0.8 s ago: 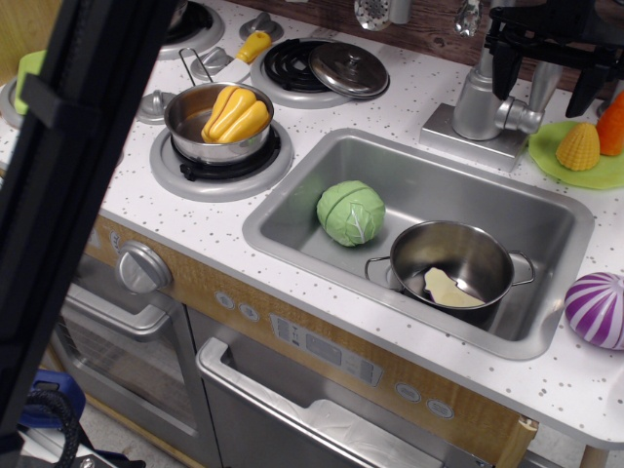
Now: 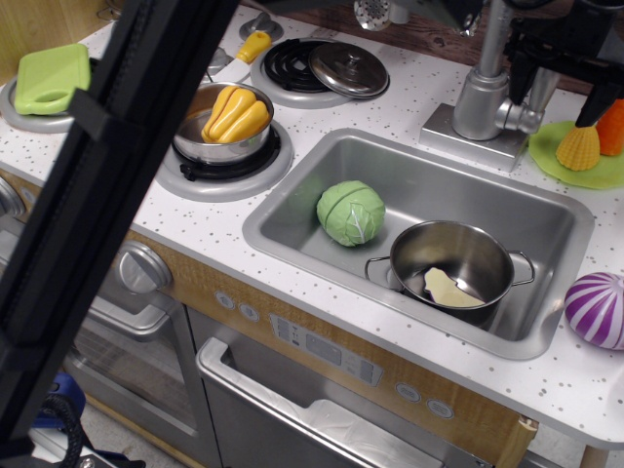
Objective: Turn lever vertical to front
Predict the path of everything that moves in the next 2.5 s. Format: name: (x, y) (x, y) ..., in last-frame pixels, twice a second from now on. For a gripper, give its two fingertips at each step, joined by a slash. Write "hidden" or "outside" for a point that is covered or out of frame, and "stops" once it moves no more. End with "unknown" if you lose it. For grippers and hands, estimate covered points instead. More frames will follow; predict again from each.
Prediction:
silver faucet lever: (540, 95) (540, 95) (540, 94) (541, 94) (535, 105) (531, 114)
black robot gripper: (516, 103)/(582, 126) (510, 91)/(573, 113) (519, 85)/(569, 104) (526, 84)/(564, 99) (514, 117)/(550, 125) (507, 137)/(543, 143)

